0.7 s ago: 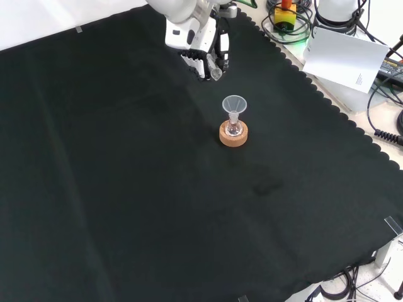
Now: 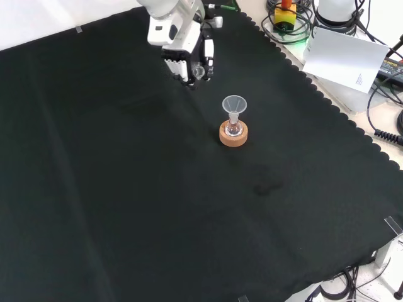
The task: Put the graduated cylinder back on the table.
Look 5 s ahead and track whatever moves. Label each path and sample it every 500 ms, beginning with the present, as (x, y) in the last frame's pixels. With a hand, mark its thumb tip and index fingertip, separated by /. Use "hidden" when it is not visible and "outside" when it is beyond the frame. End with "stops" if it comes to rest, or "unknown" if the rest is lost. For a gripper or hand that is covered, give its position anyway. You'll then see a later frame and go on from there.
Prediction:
clear graduated cylinder: (198, 72) (187, 89) (176, 106) (166, 120) (161, 130) (158, 132) (156, 130) (154, 128) (153, 125) stops
five-fingered robot hand: (207, 77)/(192, 83) (197, 92)/(181, 98) (186, 108)/(169, 112) (177, 122)/(160, 125) (171, 132)/(153, 135) (168, 135)/(150, 137) (166, 134)/(147, 135) (164, 131)/(145, 132) (164, 129)/(142, 132) (162, 125)/(138, 131) (160, 122)/(133, 128)

